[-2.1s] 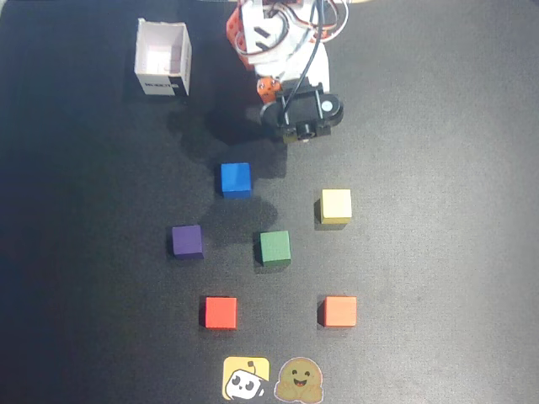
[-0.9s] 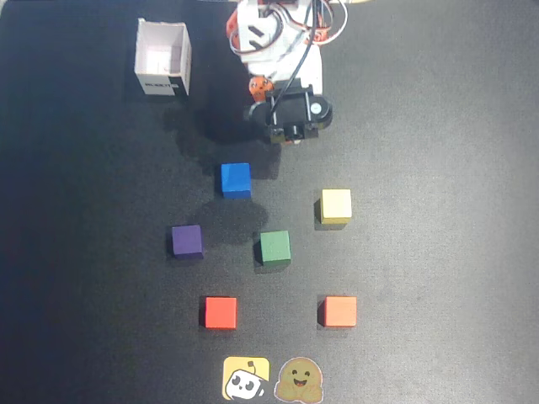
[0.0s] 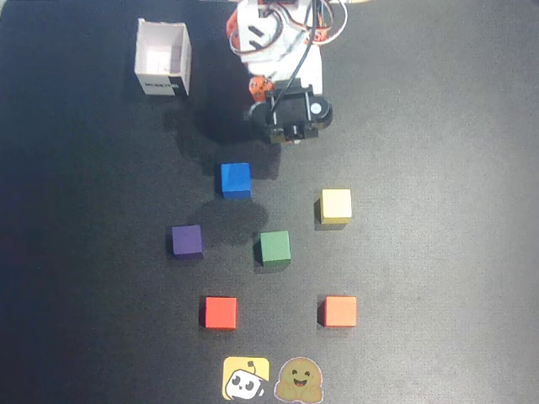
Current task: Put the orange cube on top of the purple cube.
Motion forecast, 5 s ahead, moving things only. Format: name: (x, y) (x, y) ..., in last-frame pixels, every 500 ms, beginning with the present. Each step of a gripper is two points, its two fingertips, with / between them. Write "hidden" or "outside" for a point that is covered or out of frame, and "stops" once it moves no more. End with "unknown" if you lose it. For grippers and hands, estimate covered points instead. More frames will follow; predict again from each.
gripper: (291, 140)/(291, 140) (291, 140)/(291, 140) (291, 140)/(291, 140) (291, 140)/(290, 140) (297, 147)/(275, 148) (313, 199)/(285, 201) (346, 254)/(314, 257) (353, 287)/(321, 289) (360, 301)/(329, 302) (363, 310)/(334, 311) (365, 317)/(346, 317)

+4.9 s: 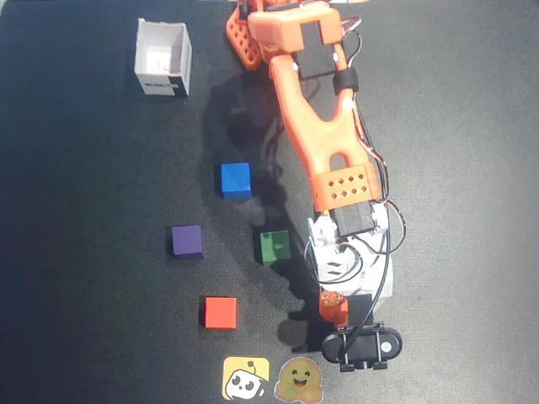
orange cube: (344, 311) (341, 308) (279, 265) (209, 223) (189, 212) (185, 212) (185, 219) (185, 227) (185, 231) (185, 229) (185, 227)
gripper: (365, 317)/(346, 317) (358, 309)/(339, 309) (294, 267)/(275, 264) (220, 222)/(203, 216) (202, 216)/(185, 208) (201, 211)/(183, 208) (199, 223)/(181, 219) (198, 242)/(180, 238) (199, 239)/(182, 235) (200, 235)/(182, 231) (202, 230)/(181, 225)

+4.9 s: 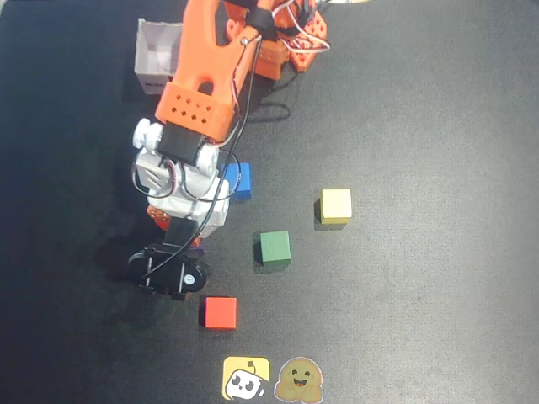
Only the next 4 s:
gripper: (201, 232)/(182, 228) (201, 231)/(180, 226) (199, 234)/(175, 226) (199, 238)/(174, 229) (203, 229)/(178, 221) (245, 187)/(245, 187) (283, 162)/(283, 162) (283, 141)/(283, 141) (284, 141)/(283, 141)

